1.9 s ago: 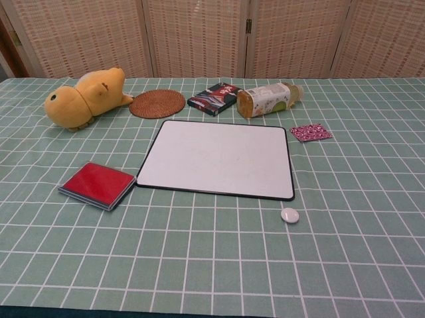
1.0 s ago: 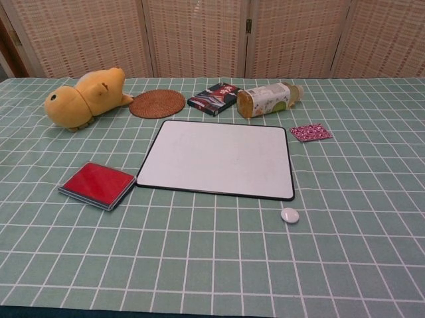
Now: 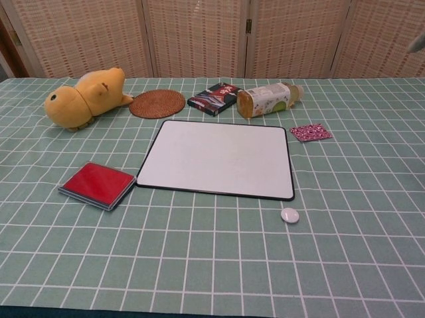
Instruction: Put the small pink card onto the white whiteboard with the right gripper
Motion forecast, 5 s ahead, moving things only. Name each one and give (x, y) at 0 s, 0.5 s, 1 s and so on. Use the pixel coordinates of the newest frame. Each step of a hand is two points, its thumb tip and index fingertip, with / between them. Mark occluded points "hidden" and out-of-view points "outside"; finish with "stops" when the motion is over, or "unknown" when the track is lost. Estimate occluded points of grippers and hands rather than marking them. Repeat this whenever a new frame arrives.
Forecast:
small pink patterned card: (311, 133) (311, 133) (311, 133) (311, 133) (311, 133) (311, 133) (311, 133) (311, 133) (309, 131) (301, 125) (278, 122)
right robot hand: (424, 83)/(408, 52) (380, 101)/(358, 73) (346, 119)/(324, 95) (332, 132)/(312, 112) (322, 137)/(303, 120) (319, 138)/(300, 124) (316, 140)/(299, 126) (315, 141)/(300, 126) (313, 140)/(299, 125) (306, 133)/(291, 119) (283, 130)/(269, 116)

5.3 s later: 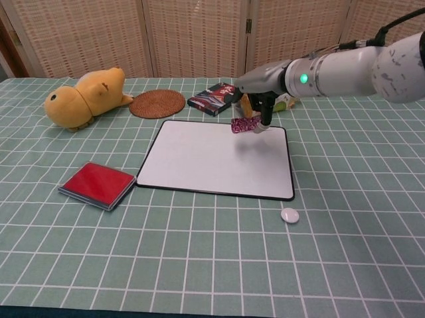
small pink patterned card: (249, 124) (229, 144) (227, 148) stops
round white magnet: (290, 215) (290, 215) (290, 215) (290, 215) (290, 215) (290, 215) (290, 215) (292, 217) (286, 206) (266, 165) (247, 149)
right robot hand: (255, 132)/(243, 117) (242, 146)/(217, 127) (244, 155)/(213, 137) (269, 183)/(235, 167) (301, 215)/(263, 203) (304, 217)/(271, 206) (307, 221)/(278, 211) (303, 222)/(281, 213) (296, 210)/(276, 202) (272, 171)/(258, 161) (251, 154)/(241, 145)

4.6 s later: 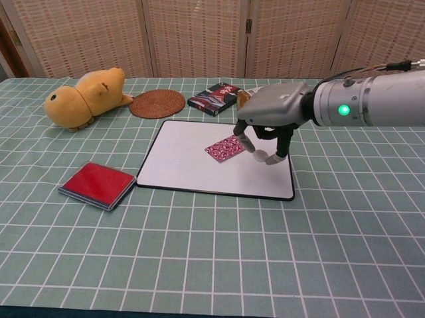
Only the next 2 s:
round white magnet: (261, 156) (244, 147) (227, 143) (224, 146) (224, 146)
right robot hand: (267, 162)/(254, 151) (247, 152)/(237, 143) (230, 145)/(220, 136) (232, 138)/(209, 123) (284, 108)/(263, 91)

